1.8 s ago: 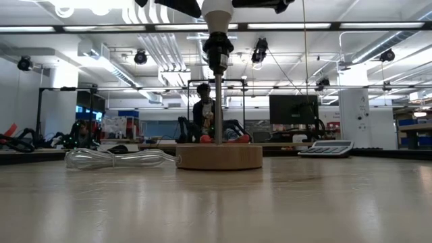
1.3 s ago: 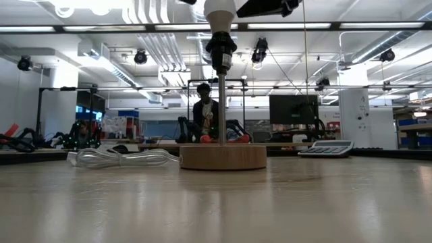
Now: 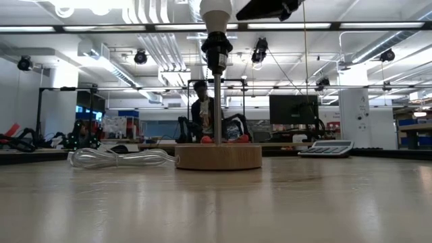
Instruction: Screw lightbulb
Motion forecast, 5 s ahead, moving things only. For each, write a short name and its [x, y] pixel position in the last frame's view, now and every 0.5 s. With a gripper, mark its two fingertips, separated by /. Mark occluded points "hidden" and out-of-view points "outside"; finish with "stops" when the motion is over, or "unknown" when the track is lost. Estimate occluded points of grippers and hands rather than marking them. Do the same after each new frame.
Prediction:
robot's left gripper: outside [181, 15]/[181, 15] [181, 44]/[185, 43] [190, 51]/[197, 49] [201, 72]/[208, 68] [207, 73]/[213, 66] [216, 92]/[225, 87] [217, 98]/[224, 95] [221, 100]/[223, 100] [225, 98]/[228, 97] [222, 111]/[225, 110]
robot's right gripper: [236, 16]/[236, 16] [238, 24]/[238, 24] [233, 20]/[235, 26] [220, 24]/[225, 34] [214, 20]/[219, 33] [214, 19]/[218, 30] [213, 19]/[218, 30] [214, 19]/[218, 30] [214, 19]/[218, 28] [215, 25]/[219, 32] [224, 36]/[227, 43]

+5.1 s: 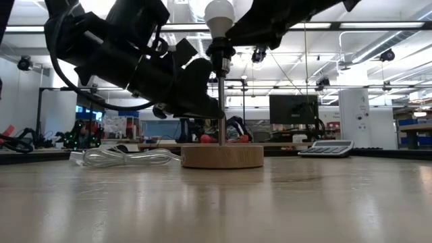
robot's left gripper: [221, 114]/[224, 113] [213, 87]/[217, 82] [190, 30]/[190, 29] [208, 15]/[208, 15] [225, 27]/[225, 27] [212, 16]/[212, 16] [210, 26]/[210, 26] [209, 30]/[209, 30] [209, 31]/[209, 31] [202, 18]/[203, 17] [202, 25]/[208, 19]
robot's right gripper: [226, 36]/[229, 43] [232, 35]/[235, 42] [238, 43]/[241, 46] [236, 37]/[236, 37] [233, 30]/[233, 30] [234, 30]/[234, 30] [233, 29]/[233, 29] [231, 24]/[231, 24] [230, 30]/[230, 30] [238, 30]/[238, 30] [236, 22]/[236, 26]

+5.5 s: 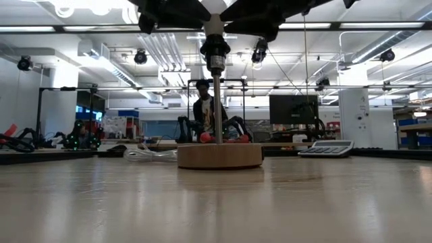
robot's left gripper: [203, 25]/[210, 18] [205, 31]/[212, 24] [211, 33]/[216, 28] [211, 35]/[215, 31] [207, 41]/[213, 36] [202, 46]/[209, 39] [199, 47]/[207, 42] [201, 53]/[210, 49] [201, 52]/[211, 47] [201, 76]/[211, 74] [216, 94]/[229, 97]
robot's right gripper: [221, 18]/[224, 29] [221, 22]/[225, 32] [216, 28]/[220, 35] [217, 30]/[221, 38] [231, 42]/[234, 49] [248, 10]/[249, 19] outside/[237, 2] outside/[224, 9] [219, 16]/[216, 24] [217, 23]/[215, 30] [217, 23]/[215, 30]

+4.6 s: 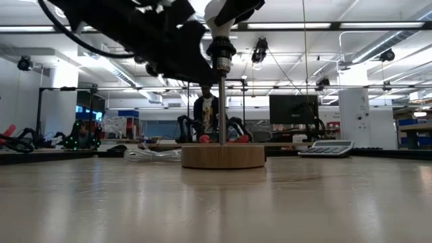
lamp with round wooden base: [222, 115] [222, 115] [224, 115] [229, 114] [227, 110] [217, 108] [214, 110] stops
white light bulb: [220, 17] [220, 17] [221, 16] [224, 11] [226, 3] [221, 1] [212, 1] stops
robot's left gripper: [206, 80]/[216, 79] [217, 95]/[228, 98] [227, 96]/[229, 97] [234, 95]/[235, 96] [230, 92]/[231, 91] [221, 88]/[221, 87] [218, 92]/[218, 92] [214, 96]/[214, 96] stops
robot's right gripper: [217, 23]/[215, 30] [217, 23]/[215, 30] [218, 24]/[216, 30] [222, 23]/[217, 29] [231, 17]/[219, 23] [232, 11]/[218, 19] [234, 13]/[225, 20] [235, 0]/[226, 13] outside outside outside/[202, 12]

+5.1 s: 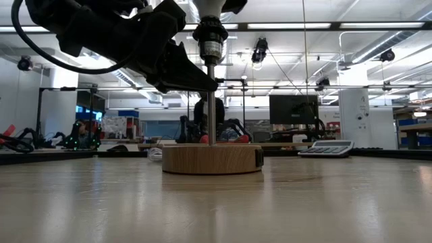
robot's left gripper: [215, 95]/[215, 94] [217, 91]/[217, 90] [218, 87]/[218, 86] [217, 87]/[217, 86] [216, 89]/[216, 87] [211, 93]/[212, 87] [194, 87]/[195, 79] [174, 58]/[174, 58] [172, 22]/[172, 22] [180, 11]/[180, 11] [186, 1]/[186, 1]
robot's right gripper: outside/[202, 13] [207, 1]/[203, 13] [212, 0]/[202, 7] [218, 3]/[200, 4] outside/[210, 3] outside [273, 9]/[260, 25] [249, 40]/[248, 51] [243, 13]/[243, 13] outside outside

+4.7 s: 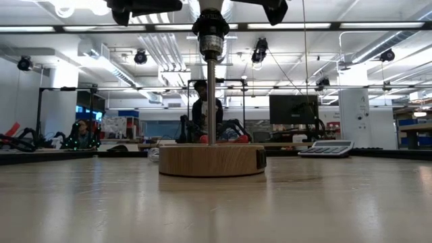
lamp with round wooden base: [212, 109] [212, 109] [212, 109] [212, 109] [212, 109] [212, 109] [215, 108] [220, 108] [221, 108] stops
robot's left gripper: [181, 7]/[181, 7] outside outside outside [181, 6]/[181, 6] outside outside outside [190, 6]/[190, 6] outside outside
robot's right gripper: outside outside outside [227, 0]/[227, 0] [234, 7]/[234, 7] outside outside outside outside stops

